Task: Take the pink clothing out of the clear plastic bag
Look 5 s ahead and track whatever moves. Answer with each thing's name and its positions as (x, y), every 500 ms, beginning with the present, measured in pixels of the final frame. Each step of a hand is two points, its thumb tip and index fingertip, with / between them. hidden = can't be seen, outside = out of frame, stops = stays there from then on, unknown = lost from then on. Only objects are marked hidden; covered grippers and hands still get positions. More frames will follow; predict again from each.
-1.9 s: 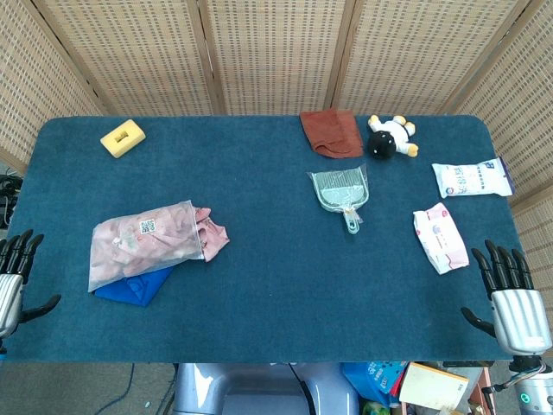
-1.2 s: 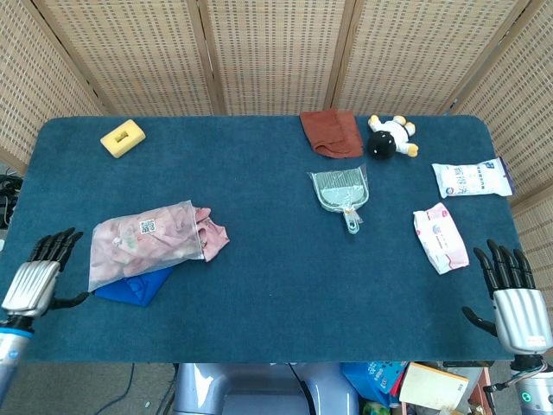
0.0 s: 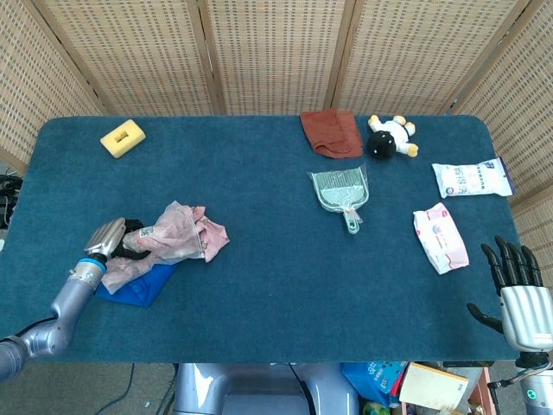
clear plastic bag: (156, 244) (174, 230) (226, 230) (289, 237) (315, 241) (324, 244) (323, 246) (322, 249) (310, 254) (286, 260) (285, 268)
pink clothing: (168, 241) (187, 229) (241, 230) (304, 237) (331, 243) (340, 247) (339, 249) (336, 251) (324, 257) (300, 264) (298, 273)
left robot hand: (149, 252)/(143, 227) (161, 245)/(159, 215) (206, 245)/(213, 213) (267, 248)/(278, 217) (293, 251)/(305, 220) (302, 254)/(316, 223) (301, 256)/(317, 226) (300, 257)/(316, 228) (288, 260)/(305, 231) (261, 266)/(281, 226) (230, 259)/(252, 216)
right robot hand: (468, 304)/(482, 245) (453, 304)/(462, 242) (431, 288)/(434, 223) (402, 273)/(397, 212) (383, 275)/(377, 212) (371, 278)/(366, 215) (368, 277)/(360, 219) (365, 273)/(356, 227) (351, 279)/(345, 239) (330, 286)/(327, 252) (332, 290)/(330, 259)

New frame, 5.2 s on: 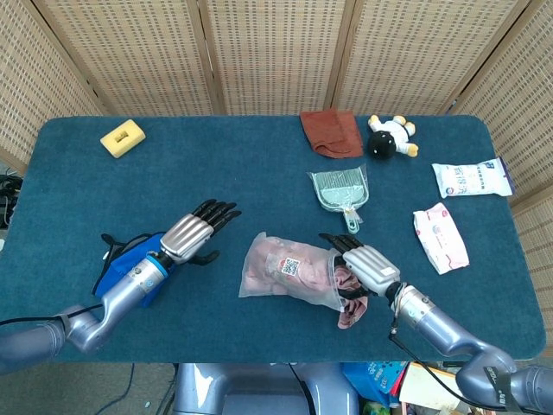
clear plastic bag: (289, 271) (289, 271) (289, 271) (291, 274) (291, 277) (291, 277) (281, 264) (224, 225) (168, 201) (149, 204) (146, 205)
pink clothing: (302, 277) (302, 277) (302, 277) (304, 279) (305, 281) (305, 281) (302, 270) (311, 253) (326, 245) (335, 248) (337, 252)
left robot hand: (218, 252)/(241, 213) (239, 246)/(264, 214) (253, 248)/(268, 225) (254, 252)/(265, 236) (251, 256)/(260, 242) (248, 256)/(254, 243) (233, 244)/(239, 232) (171, 208)/(174, 196) (113, 188)/(113, 177) (91, 198)/(89, 157) (62, 236)/(35, 183)
right robot hand: (338, 292)/(335, 262) (338, 294)/(334, 264) (337, 295)/(334, 264) (339, 295)/(335, 264) (339, 296)/(334, 266) (339, 296)/(334, 266) (341, 290)/(335, 269) (353, 272)/(348, 253) (369, 252)/(366, 233) (388, 242)/(387, 194) (423, 264)/(428, 199)

